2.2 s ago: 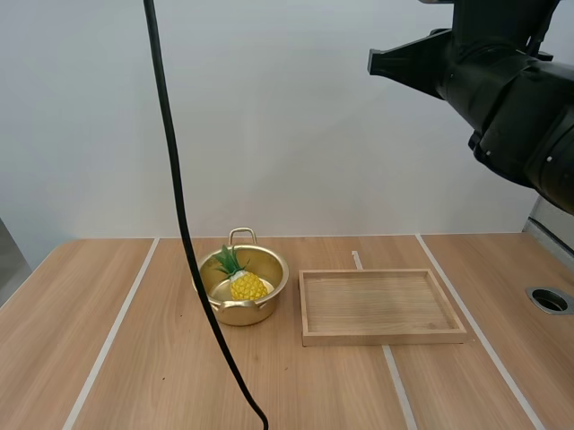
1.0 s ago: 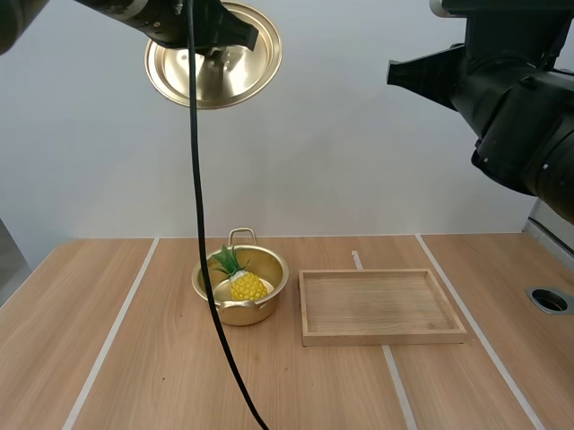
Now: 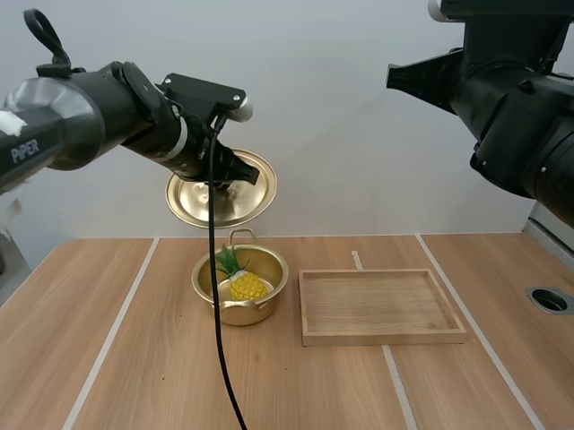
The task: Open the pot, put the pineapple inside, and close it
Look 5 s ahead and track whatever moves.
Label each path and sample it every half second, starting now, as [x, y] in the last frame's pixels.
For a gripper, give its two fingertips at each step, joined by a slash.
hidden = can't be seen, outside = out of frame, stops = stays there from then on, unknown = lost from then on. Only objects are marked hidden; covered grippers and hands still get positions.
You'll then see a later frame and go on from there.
gold pot lid with black knob: [221, 188] [225, 214] [229, 241] [233, 267] [237, 269] stops
robot's left gripper: [216, 168]/[232, 172] [222, 209]/[237, 214] [227, 239]/[241, 243] [230, 250]/[243, 254] [233, 250]/[246, 254] [236, 257]/[249, 261] [238, 258]/[250, 262] [233, 256]/[253, 262] [218, 235]/[252, 247] [215, 199]/[253, 209] [205, 111]/[205, 111]
robot's right gripper: [453, 67]/[453, 67] [453, 67]/[453, 67] [453, 67]/[453, 67] [453, 67]/[453, 67] [453, 67]/[453, 67] [453, 67]/[453, 67] [453, 67]/[453, 67] [459, 68]/[459, 68] [460, 69]/[460, 69] [460, 69]/[460, 69] [418, 58]/[418, 58]

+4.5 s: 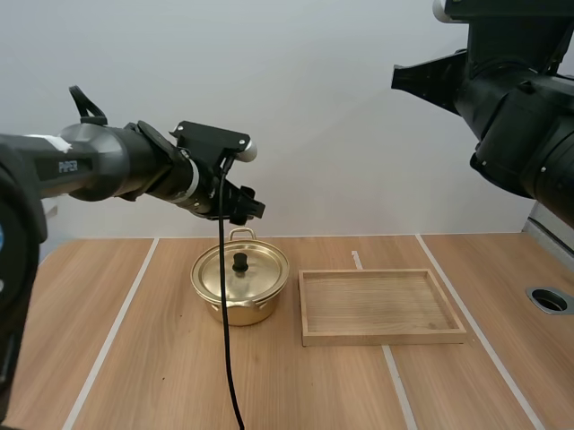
robot's left gripper: [215, 199]/[253, 209] [205, 111]/[205, 111] [181, 46]/[181, 46] [145, 21]/[145, 21] [153, 159]/[153, 159] [160, 209]/[160, 209] [165, 235]/[165, 235] [164, 236]/[164, 236] [160, 266]/[160, 266] [168, 307]/[168, 307] [168, 307]/[168, 307]
robot's right gripper: [460, 69]/[460, 69] [418, 58]/[418, 58] [438, 31]/[438, 31] [465, 83]/[465, 83] [472, 137]/[472, 137] [437, 197]/[437, 197] [442, 221]/[442, 221] [456, 224]/[456, 224] [449, 256]/[449, 256] [454, 272]/[454, 272] [440, 268]/[440, 268]

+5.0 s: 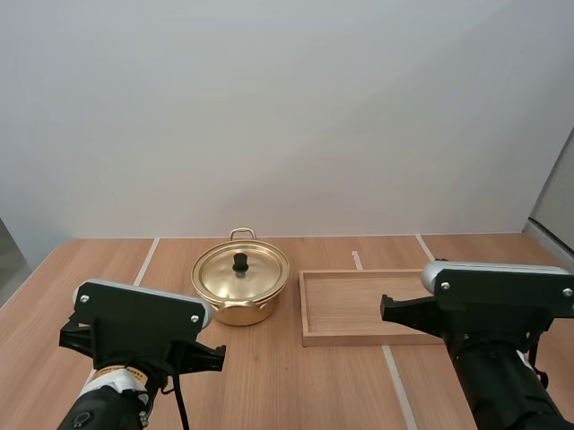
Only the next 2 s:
robot's right gripper: [440, 268]/[440, 268] [398, 270]/[398, 270] [376, 305]/[376, 305] [403, 285]/[403, 285] [396, 313]/[396, 313]

